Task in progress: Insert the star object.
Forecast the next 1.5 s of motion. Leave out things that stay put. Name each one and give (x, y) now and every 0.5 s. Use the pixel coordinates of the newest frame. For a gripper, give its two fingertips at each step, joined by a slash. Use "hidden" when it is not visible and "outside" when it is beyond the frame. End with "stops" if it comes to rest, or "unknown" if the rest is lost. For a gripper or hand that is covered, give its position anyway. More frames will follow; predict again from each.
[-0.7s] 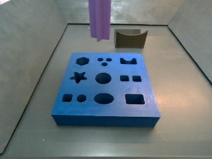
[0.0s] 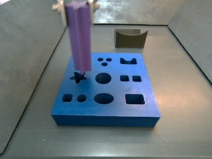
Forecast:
purple star peg: (80, 40) (75, 49) (74, 55) (73, 60)
robot gripper: (67, 26)/(92, 24) (61, 37)/(85, 36) (61, 44)/(84, 43) (61, 50)/(82, 48)

